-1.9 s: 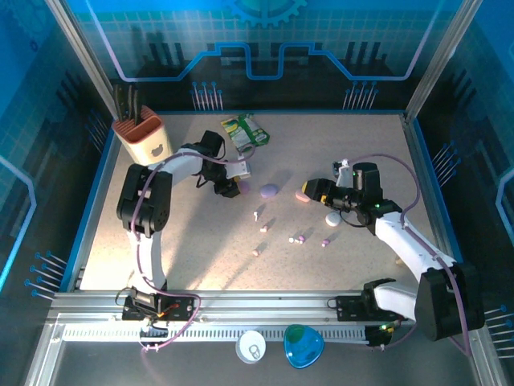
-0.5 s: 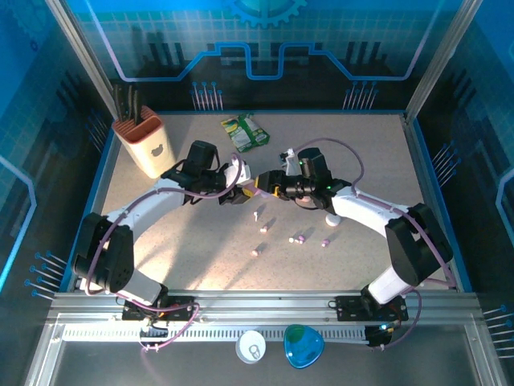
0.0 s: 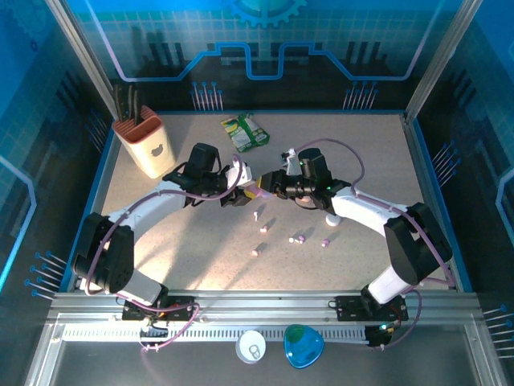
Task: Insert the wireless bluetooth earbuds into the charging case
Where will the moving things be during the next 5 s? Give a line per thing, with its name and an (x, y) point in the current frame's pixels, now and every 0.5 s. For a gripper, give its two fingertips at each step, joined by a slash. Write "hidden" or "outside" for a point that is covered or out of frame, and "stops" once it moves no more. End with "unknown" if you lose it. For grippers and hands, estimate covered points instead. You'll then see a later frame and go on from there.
pink-purple earbud charging case: (255, 189) (258, 184) (269, 182) (275, 180) (276, 179) (276, 179) (276, 179) (276, 179) (276, 179) (277, 181) (276, 187)
robot's left gripper: (252, 185)/(255, 196) (249, 173)/(257, 202) (254, 166)/(266, 195) (267, 171)/(275, 196) (274, 169)/(280, 190) (280, 173)/(283, 190) (280, 175)/(283, 191) (281, 176)/(283, 190) (281, 176)/(283, 190) (282, 179)/(283, 190) (282, 184)/(283, 195)
robot's right gripper: (258, 185)/(262, 187) (264, 180)/(267, 181) (278, 177)/(279, 179) (285, 177)/(285, 179) (287, 175)/(287, 178) (285, 175)/(285, 178) (285, 176)/(285, 179) (286, 175)/(285, 179) (285, 176)/(284, 179) (286, 177)/(286, 180) (299, 171)/(306, 180)

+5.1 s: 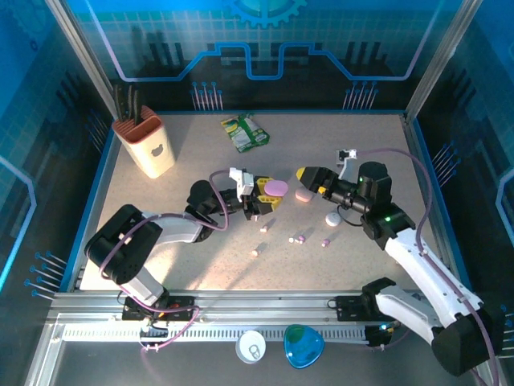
pink-purple earbud charging case: (276, 188) (273, 191) (270, 190) (268, 189) (266, 189) (264, 189) stops
robot's left gripper: (281, 187)/(282, 197) (276, 191)/(278, 201) (273, 193)/(275, 202) (272, 194)/(273, 203) (270, 191)/(273, 200) (266, 190)/(269, 200) stops
robot's right gripper: (300, 172)/(310, 178) (277, 202)/(295, 187) (276, 192)/(296, 177) (278, 182)/(300, 172) (308, 201)/(328, 203) (296, 226)/(313, 228) (290, 230)/(305, 232) (294, 234)/(305, 236) (296, 236)/(304, 237) (294, 231)/(305, 232) (290, 232)/(301, 233)

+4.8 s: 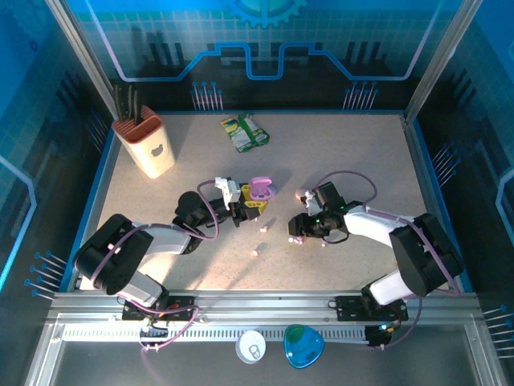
robot's right gripper: (290, 231)/(301, 232) (292, 234)/(301, 235) (293, 235)/(300, 236) (295, 239)/(301, 239) (297, 241)/(301, 242) (297, 243)/(303, 244) (297, 243)/(301, 244) (302, 240)/(305, 241) (308, 228)/(310, 228) (276, 206)/(279, 206) (261, 197)/(264, 197)

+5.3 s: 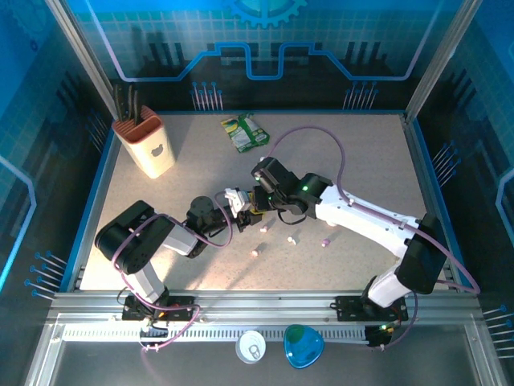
pink-purple earbud charging case: hidden hidden hidden (262, 198) (260, 197) (259, 197) (259, 198) (258, 198) (248, 193) (244, 190) (243, 190)
pink-purple earbud: hidden hidden hidden (257, 202) (256, 201) (255, 201) (255, 202) (254, 202) (245, 198) (241, 196) (240, 195)
robot's left gripper: (263, 198)/(267, 207) (263, 199)/(267, 208) (263, 199)/(267, 208) (263, 200)/(267, 208) (261, 200)/(265, 208) (261, 200)/(265, 208) (260, 200)/(265, 209) (260, 201)/(264, 210) (250, 196)/(255, 204) (245, 192)/(250, 200) (245, 192)/(250, 200)
robot's right gripper: (259, 197)/(262, 197) (259, 199)/(262, 198) (256, 201)/(262, 200) (274, 202)/(289, 201) (333, 228)/(346, 234) (326, 235)/(334, 240) (321, 239)/(329, 243) (317, 232)/(325, 236) (317, 227)/(329, 229) (320, 237)/(330, 233) (322, 240)/(329, 237)

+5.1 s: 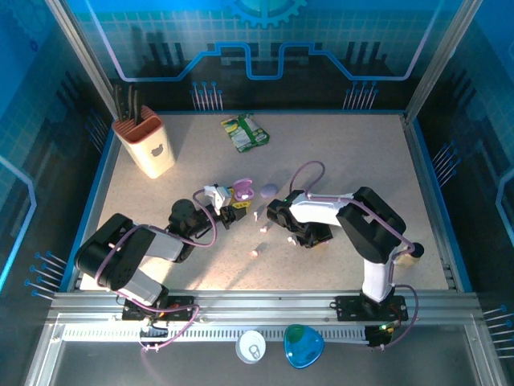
pink-purple earbud charging case: (243, 190) (244, 190) (250, 199) (256, 208) (257, 210) (257, 210) (257, 210) (256, 210) (256, 204) (257, 197) (260, 196)
pink-purple earbud: (240, 195) (241, 196) (246, 203) (251, 211) (252, 213) (252, 213) hidden hidden hidden hidden hidden
pink-purple earbud: (323, 240) hidden hidden (262, 214) (261, 215) (260, 215) hidden hidden hidden hidden hidden
robot's left gripper: (245, 192)/(250, 200) (245, 192)/(250, 200) (248, 197)/(253, 205) (259, 210)/(261, 220) (261, 213)/(262, 222) (261, 212)/(262, 222) (261, 212)/(262, 222) (260, 210)/(262, 219) (259, 204)/(261, 213) (261, 195)/(263, 205) (263, 196)/(265, 206)
robot's right gripper: (322, 241)/(329, 238) (324, 239)/(328, 238) (300, 219)/(305, 217) (268, 215)/(271, 213) (261, 215)/(264, 213) (261, 216)/(267, 213) (259, 205)/(275, 195) (249, 208)/(262, 199) (261, 200)/(276, 197) (259, 203)/(265, 207) (260, 197)/(262, 200)

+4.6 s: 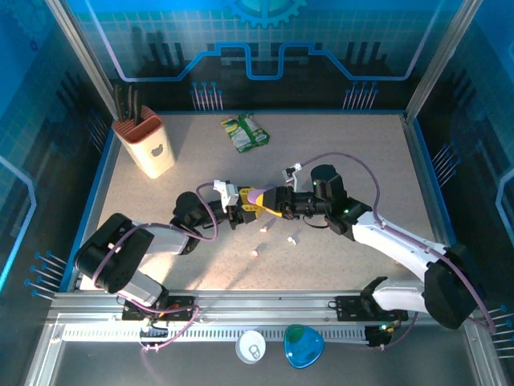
pink-purple earbud charging case: (258, 196) (261, 196) (292, 188) (304, 175) (300, 173) (299, 173) (299, 173) hidden hidden hidden hidden
robot's left gripper: (262, 196)/(264, 205) (263, 196)/(265, 206) (257, 197)/(264, 222) (254, 197)/(263, 223) (250, 199)/(261, 224) stops
robot's right gripper: (258, 202)/(264, 206) (260, 197)/(262, 200) (294, 186)/(297, 189) (308, 175)/(312, 178) (298, 169)/(304, 175) (296, 171)/(313, 179) (291, 193)/(307, 198) (290, 202)/(306, 201) (294, 205)/(308, 202) (294, 201)/(305, 199) (291, 202)/(300, 198)

